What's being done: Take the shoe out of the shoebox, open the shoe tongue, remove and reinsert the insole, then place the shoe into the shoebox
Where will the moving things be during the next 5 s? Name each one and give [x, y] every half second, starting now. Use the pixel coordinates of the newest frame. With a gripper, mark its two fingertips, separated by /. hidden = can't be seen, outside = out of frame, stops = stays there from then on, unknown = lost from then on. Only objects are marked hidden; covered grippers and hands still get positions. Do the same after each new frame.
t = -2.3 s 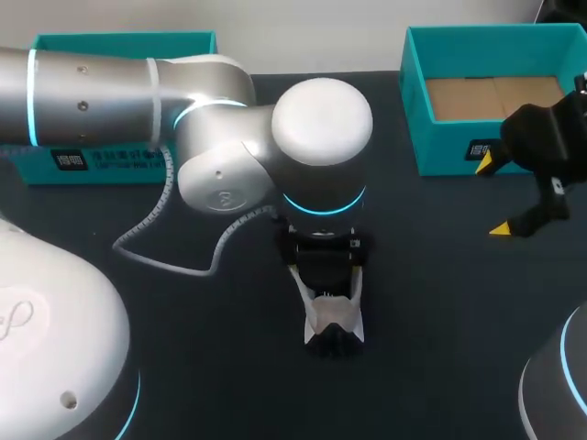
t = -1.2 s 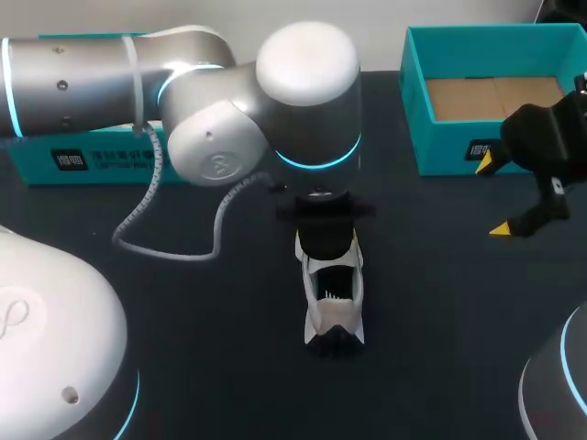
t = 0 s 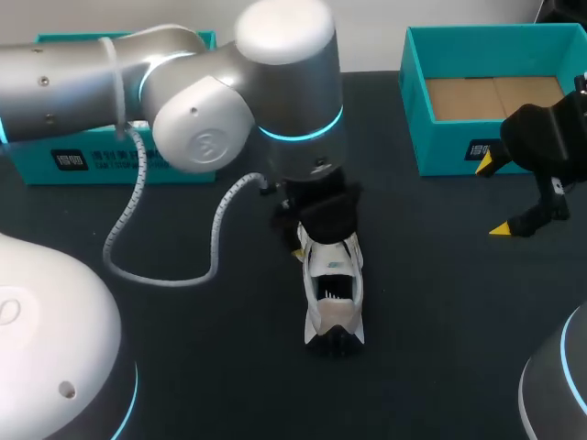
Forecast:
beige sneaker: [331, 281] [331, 281] [331, 281] [331, 281] [331, 281] [331, 281] [329, 277] [320, 230] [300, 178] [285, 147] [222, 111]
robot's left gripper: [341, 239]/[303, 256] [342, 249]/[302, 283] [337, 268]/[319, 318] [331, 288]/[327, 338] [332, 307]/[330, 351] [335, 330]/[335, 351] [331, 336]/[330, 348] [315, 286]/[313, 297] [287, 234]/[283, 245] [270, 215]/[266, 226] [187, 157]/[181, 166]

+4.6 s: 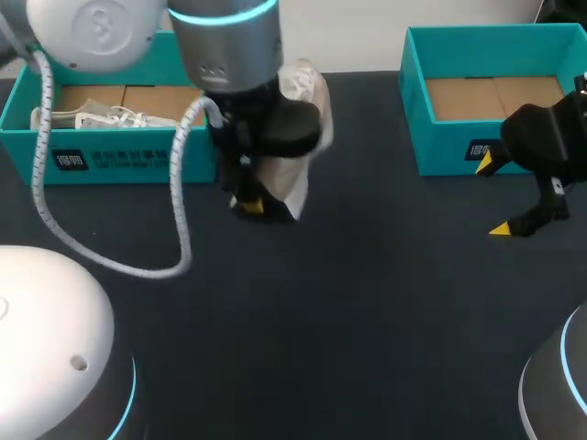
beige sneaker: [283, 142] [207, 103] [120, 96] [104, 84] [87, 73] [69, 50] [50, 19] [66, 17] [79, 22] [83, 29] [94, 38]
robot's left gripper: [259, 201]/[255, 212] [171, 152]/[164, 160] [85, 137]/[77, 143] [50, 107]/[44, 113] [49, 106]/[42, 113] [25, 86]/[19, 92] [21, 56]/[15, 62] [11, 48]/[1, 51] [5, 38]/outside [6, 39]/outside [7, 35]/outside

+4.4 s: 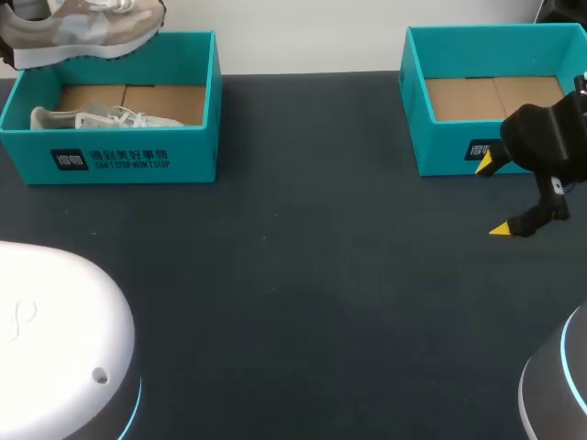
beige sneaker: [81, 27] [92, 36] [103, 46] [115, 56] [123, 69] [126, 83] [128, 93] stops
robot's left gripper: [4, 40]/outside [4, 33]/outside [26, 46]/[16, 46] [50, 63]/[40, 63] [61, 76]/[52, 76] [62, 91]/[53, 90] [72, 103]/[56, 102] [87, 93]/[46, 91] [77, 71]/[35, 72] [63, 75]/[17, 73] [56, 93]/[10, 90]

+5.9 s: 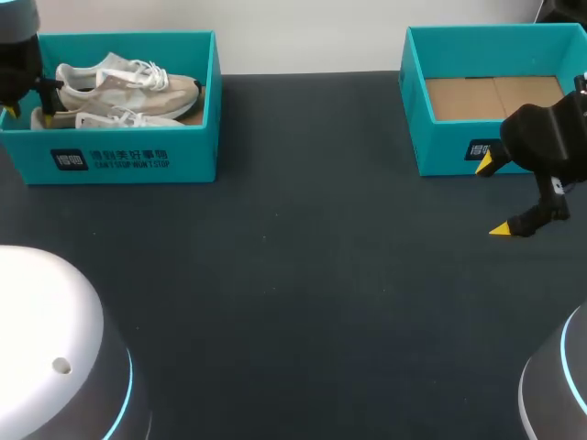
white sneaker with black logo: [111, 138] [111, 138] [111, 138] [112, 138] [105, 124] [88, 83] [81, 62] [83, 58] [121, 77] [187, 129] [245, 179]
robot's left gripper: [48, 126]/[20, 121] [58, 140]/[27, 134] [58, 146]/[31, 142] [45, 148]/[34, 145] [36, 133]/[28, 131] [7, 86]/outside outside [1, 70]/outside [39, 90]/[29, 89] [100, 138]/[90, 137] [159, 187]/[150, 185]

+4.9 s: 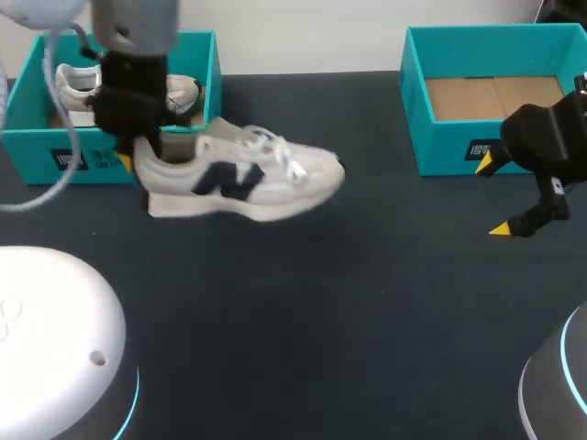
white sneaker with black logo: [238, 173] [276, 201] [307, 224] [323, 239] [336, 271] [334, 281] [325, 282] [318, 284] stops
robot's left gripper: [146, 177]/[136, 175] [205, 219]/[196, 217] [210, 220]/[201, 217] [231, 247]/[221, 246] [249, 277]/[240, 275] [249, 288]/[240, 287] [241, 283]/[233, 282] [232, 288]/[224, 287] [246, 290]/[218, 286] [264, 279]/[212, 278] [245, 252]/[192, 268]

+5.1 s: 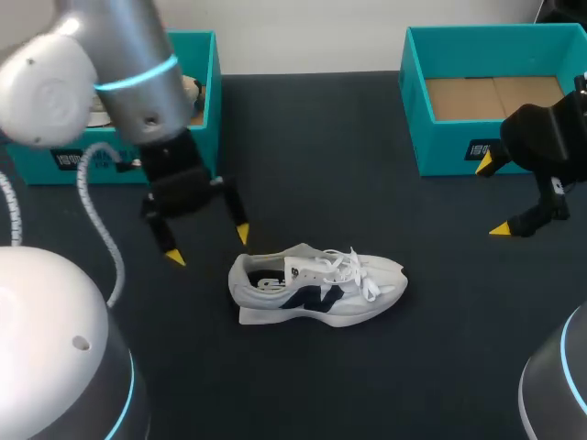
robot's left gripper: [239, 245]/[186, 266] [227, 236]/[181, 268] [203, 221]/[166, 261] [176, 232]/[152, 272] [183, 261]/[171, 300] [186, 269]/[176, 310] [196, 266]/[188, 307] [228, 271]/[227, 313] [245, 273]/[246, 315] [257, 275]/[260, 317] [259, 278]/[262, 317]

